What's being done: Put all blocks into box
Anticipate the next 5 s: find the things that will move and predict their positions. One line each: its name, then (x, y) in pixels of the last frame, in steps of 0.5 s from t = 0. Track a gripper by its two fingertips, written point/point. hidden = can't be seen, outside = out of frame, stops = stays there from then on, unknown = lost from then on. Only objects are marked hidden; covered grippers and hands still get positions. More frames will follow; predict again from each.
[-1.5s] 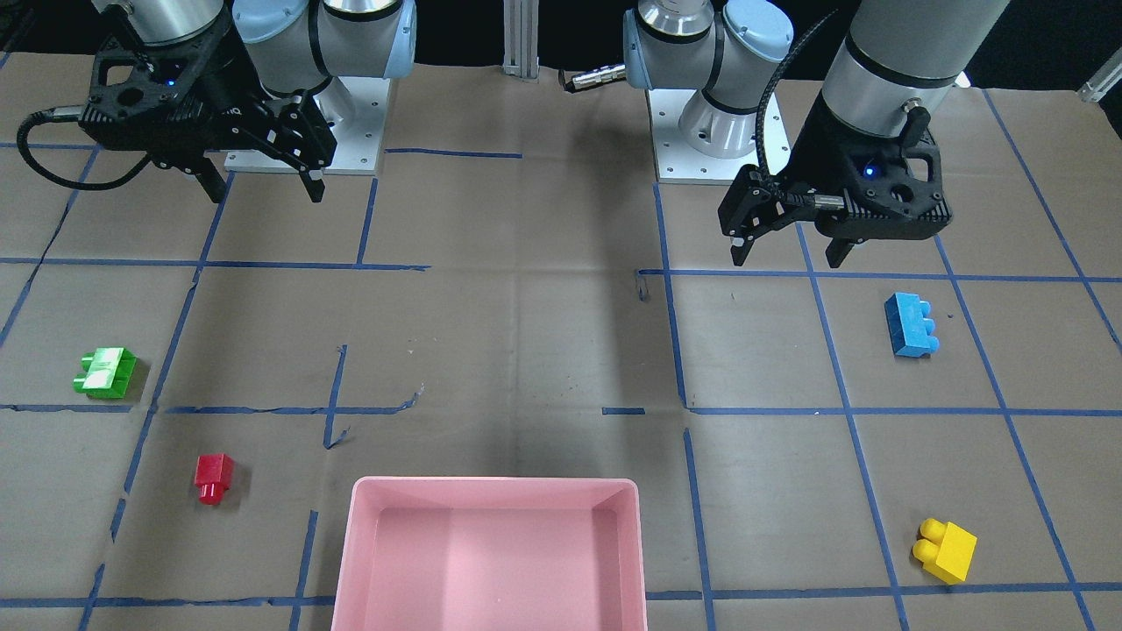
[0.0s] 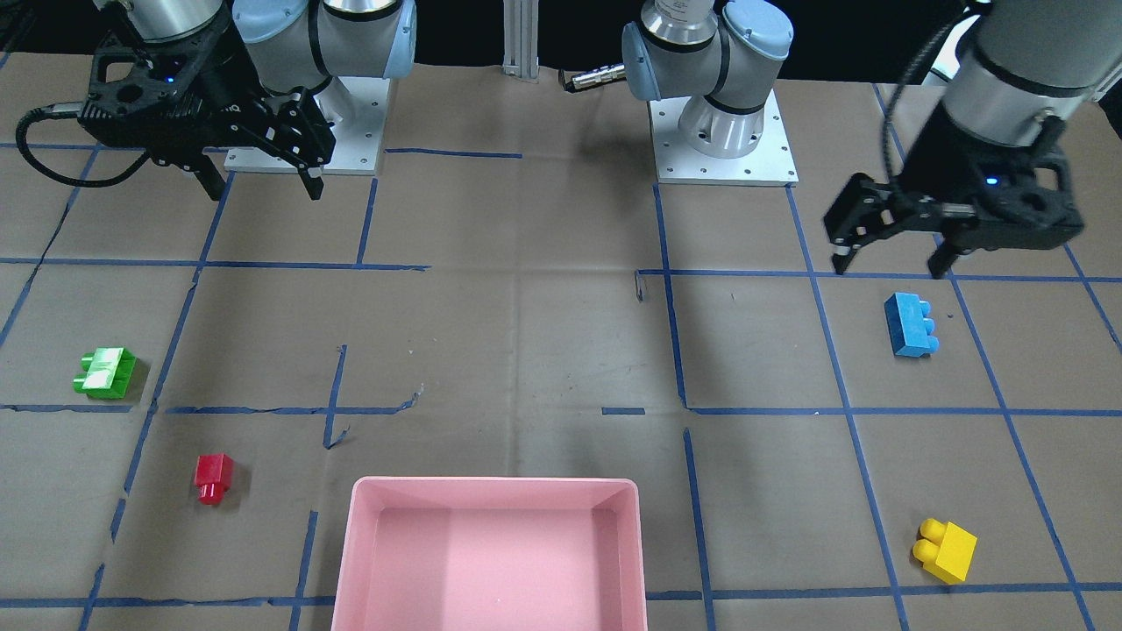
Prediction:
blue block: (912, 324) (912, 324) (912, 324) (912, 324) (912, 324) (912, 324) (911, 324) (910, 324) (908, 324) (910, 323) (928, 351)
robot's left gripper: (927, 274)/(840, 270) (1095, 263)/(1013, 256) (1109, 289)/(1037, 279) (1040, 322)/(976, 312) (971, 337)/(915, 326) (955, 345)/(901, 334) (944, 342)/(892, 331) (932, 341)/(882, 330) (926, 341)/(883, 331) (922, 341)/(888, 333) (960, 340)/(922, 333)
robot's right gripper: (318, 198)/(228, 198) (311, 200)/(221, 200) (207, 206)/(109, 209) (103, 218)/(7, 216) (88, 269)/(6, 260) (107, 304)/(37, 294) (120, 318)/(50, 316) (125, 341)/(59, 341) (122, 354)/(56, 354) (130, 361)/(66, 361) (134, 366)/(71, 366)

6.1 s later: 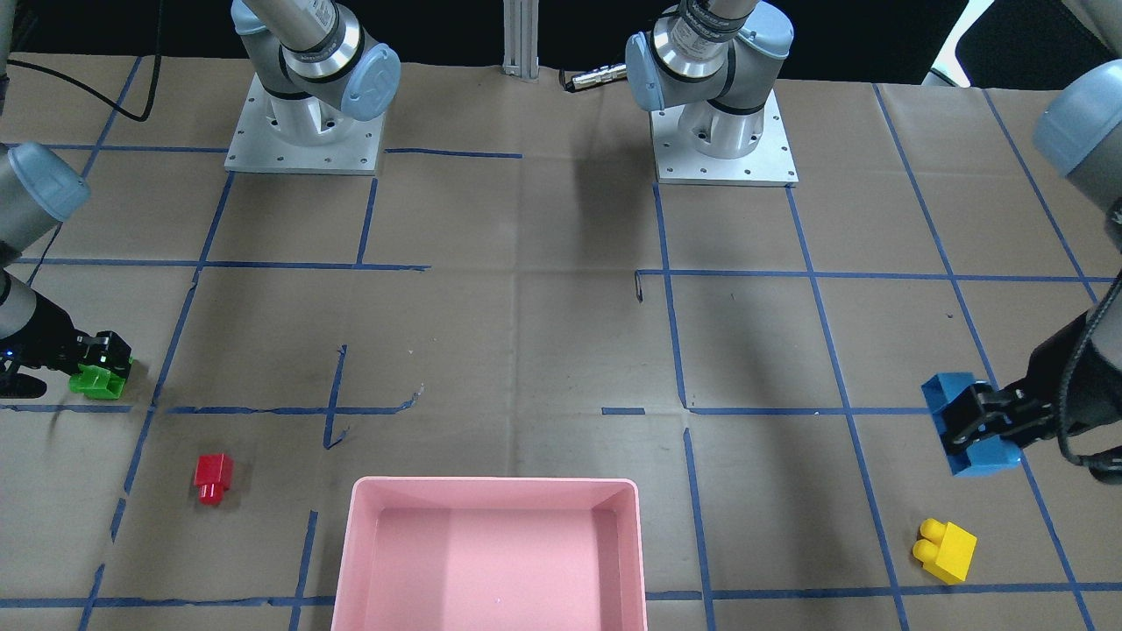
blue block: (973, 424) (822, 484) (671, 543) (565, 587) (566, 591) (567, 596) stops
green block: (100, 375) (70, 365) (40, 354) (53, 359) (167, 401) (280, 442) (362, 485) (421, 530) (480, 575) (496, 584) (507, 587)
robot's left gripper: (993, 446)/(939, 449) (777, 511)/(718, 523) (626, 597)/(570, 612) (596, 616)/(535, 629) (622, 600)/(535, 621) (799, 552)/(705, 574) (1001, 526)/(910, 530) outside/(1032, 483) (1111, 521)/(1025, 471) (1052, 559)/(979, 512) (1003, 586)/(938, 541)
robot's right gripper: (125, 371)/(83, 371) (104, 363)/(60, 363) (59, 349)/(7, 351) (64, 344)/(8, 348) (149, 352)/(94, 359) (283, 398)/(227, 410) (452, 497)/(396, 514) (508, 544)/(452, 564) (511, 548)/(454, 568) (518, 545)/(436, 573) (475, 516)/(388, 542)

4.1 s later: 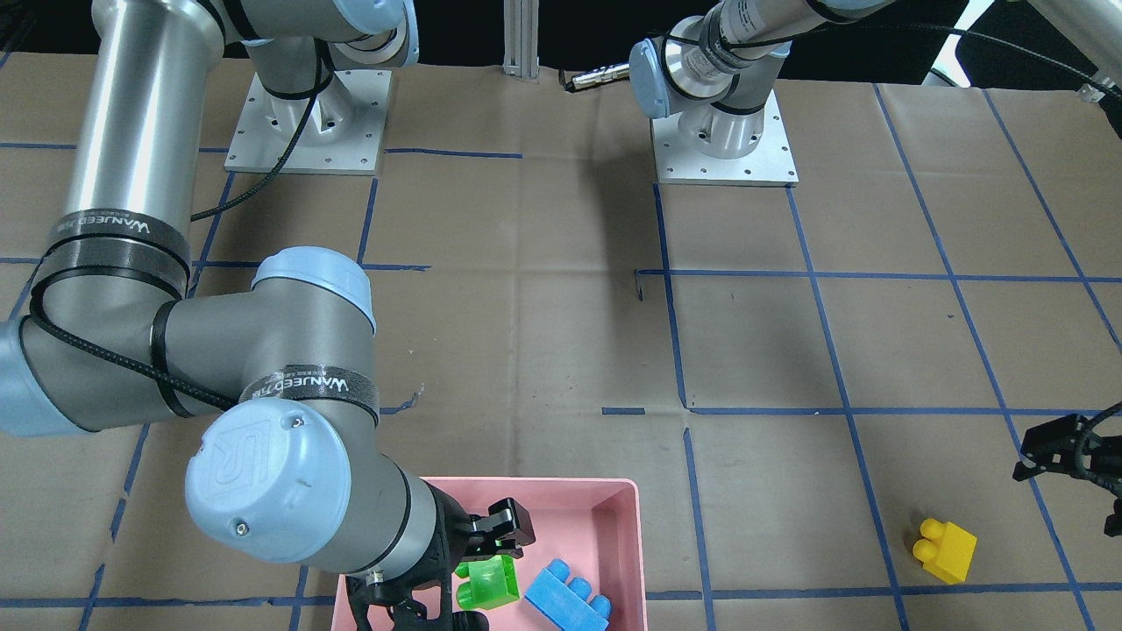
green block: (487, 580) (498, 584) (508, 588) stops
yellow block: (945, 550) (945, 552) (945, 553) (945, 554) (944, 555) (950, 559) (961, 564) (961, 574) (922, 598) hidden hidden
robot's left gripper: (1103, 525)/(1019, 475) (1047, 563)/(975, 517) (997, 586)/(933, 542) (963, 573)/(904, 531) (960, 567)/(903, 527) (960, 566)/(909, 530) (960, 567)/(920, 540) (1002, 580)/(956, 554) (997, 597)/(943, 584) (792, 592)/(737, 598) (616, 599)/(563, 614)
robot's right gripper: (512, 548)/(452, 569) (517, 543)/(434, 572) (463, 511)/(376, 538) (382, 485)/(290, 514) (281, 474)/(186, 493) (242, 460)/(161, 470) (243, 464)/(172, 470) (247, 467)/(187, 469) (238, 468)/(203, 469) (195, 472)/(166, 473) (181, 465)/(148, 468)

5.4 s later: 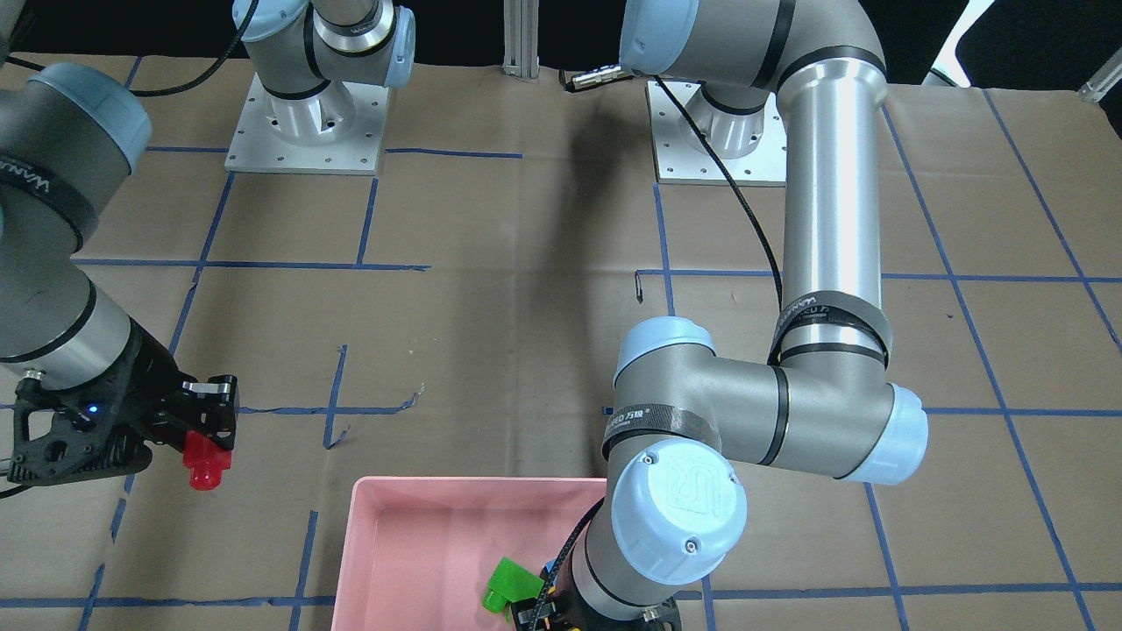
red block: (207, 459) (291, 468) (349, 473) hidden hidden hidden hidden hidden hidden hidden hidden
robot's left gripper: (595, 613)/(539, 629) (644, 587)/(560, 615) (801, 515)/(714, 538) (870, 370)/(784, 381) (836, 275)/(754, 282) (816, 271)/(729, 278) (823, 272)/(735, 278) (835, 269)/(746, 273) (834, 265)/(745, 266) stops
robot's right gripper: (228, 444)/(196, 448) (283, 453)/(250, 458) (413, 473)/(383, 480) (493, 553)/(463, 564) (515, 568)/(448, 596) (476, 542)/(387, 574) (384, 406)/(288, 427) (364, 253)/(270, 262) (365, 213)/(274, 221) stops

